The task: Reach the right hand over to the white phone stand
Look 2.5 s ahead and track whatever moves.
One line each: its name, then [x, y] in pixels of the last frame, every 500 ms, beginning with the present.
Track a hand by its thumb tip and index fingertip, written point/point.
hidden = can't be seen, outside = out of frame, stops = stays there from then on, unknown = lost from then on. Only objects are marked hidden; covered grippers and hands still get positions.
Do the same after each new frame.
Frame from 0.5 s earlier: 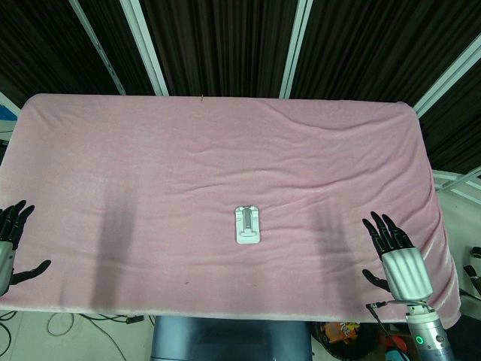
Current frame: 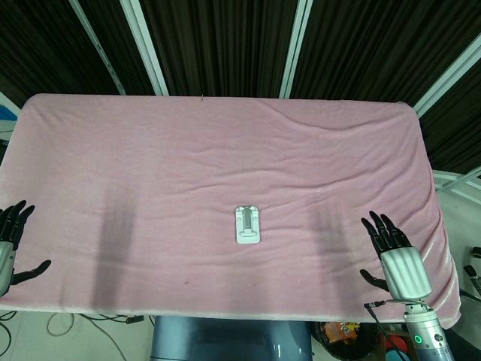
right hand: [361, 271]/[362, 219] [316, 259]/[309, 207] [276, 254]/[263, 204] [256, 248]/[240, 202] [250, 245]/[233, 205] [243, 247]/[234, 221]

